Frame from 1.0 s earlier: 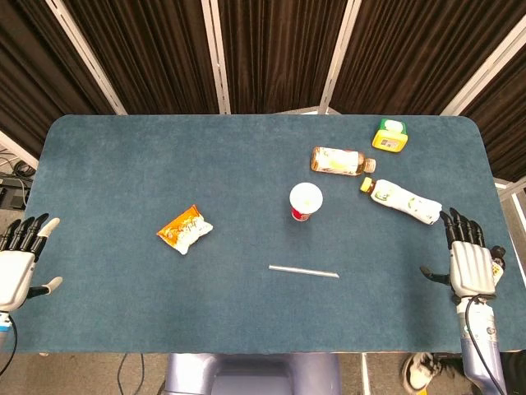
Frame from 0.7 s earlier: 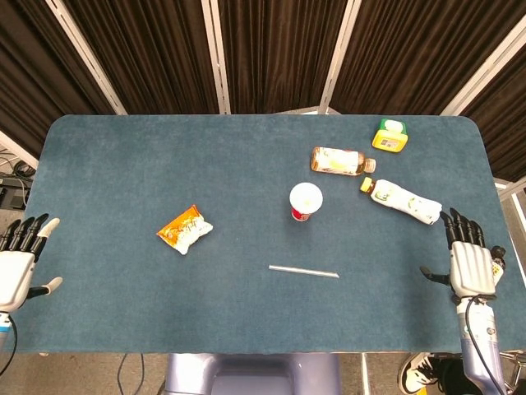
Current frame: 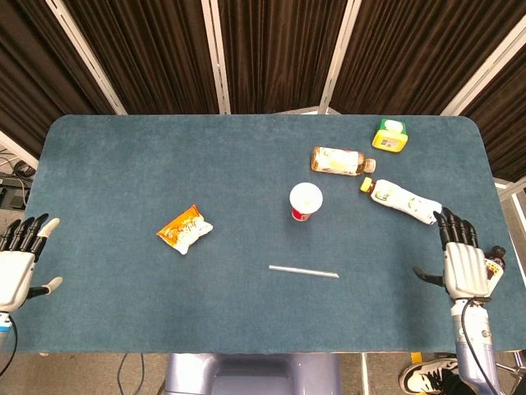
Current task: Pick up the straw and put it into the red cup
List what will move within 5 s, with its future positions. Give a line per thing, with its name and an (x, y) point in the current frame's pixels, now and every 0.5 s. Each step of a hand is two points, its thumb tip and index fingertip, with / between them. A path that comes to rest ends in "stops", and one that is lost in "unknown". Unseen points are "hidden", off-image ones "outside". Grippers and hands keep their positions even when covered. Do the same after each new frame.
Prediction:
translucent white straw: (304, 272) (304, 272) (304, 272) (304, 272) (304, 272) (304, 272) (304, 271) (303, 269) (303, 263) (321, 224) (349, 175)
right robot hand: (413, 268)/(435, 212) (367, 276)/(368, 244) (329, 284)/(329, 263) (312, 280)/(313, 261) (302, 277)/(304, 259) (298, 276)/(299, 261) (296, 275)/(299, 264) (297, 272)/(298, 264) (297, 265)/(299, 257) (316, 226)/(320, 219) (346, 176)/(352, 170)

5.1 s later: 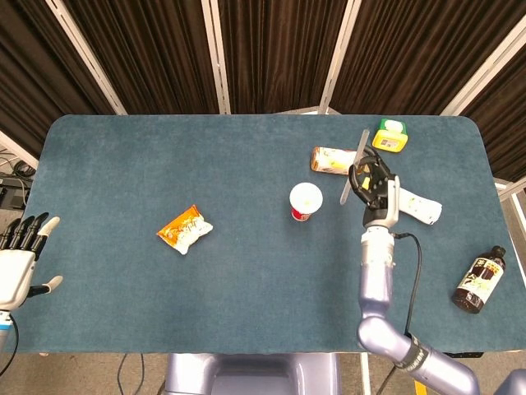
translucent white straw: (354, 167) (333, 163) (311, 164) (309, 164) (313, 164) (314, 166) (314, 169) (313, 174) (312, 184) (309, 196) (307, 200)
right robot hand: (351, 169)/(357, 163) (329, 165)/(335, 159) (307, 167)/(314, 162) (305, 166)/(312, 161) (309, 167)/(315, 162) (311, 169)/(317, 164) (311, 171)/(317, 166) (311, 176)/(317, 172) (311, 179)/(317, 172) (311, 184)/(324, 167) (318, 188)/(349, 156)

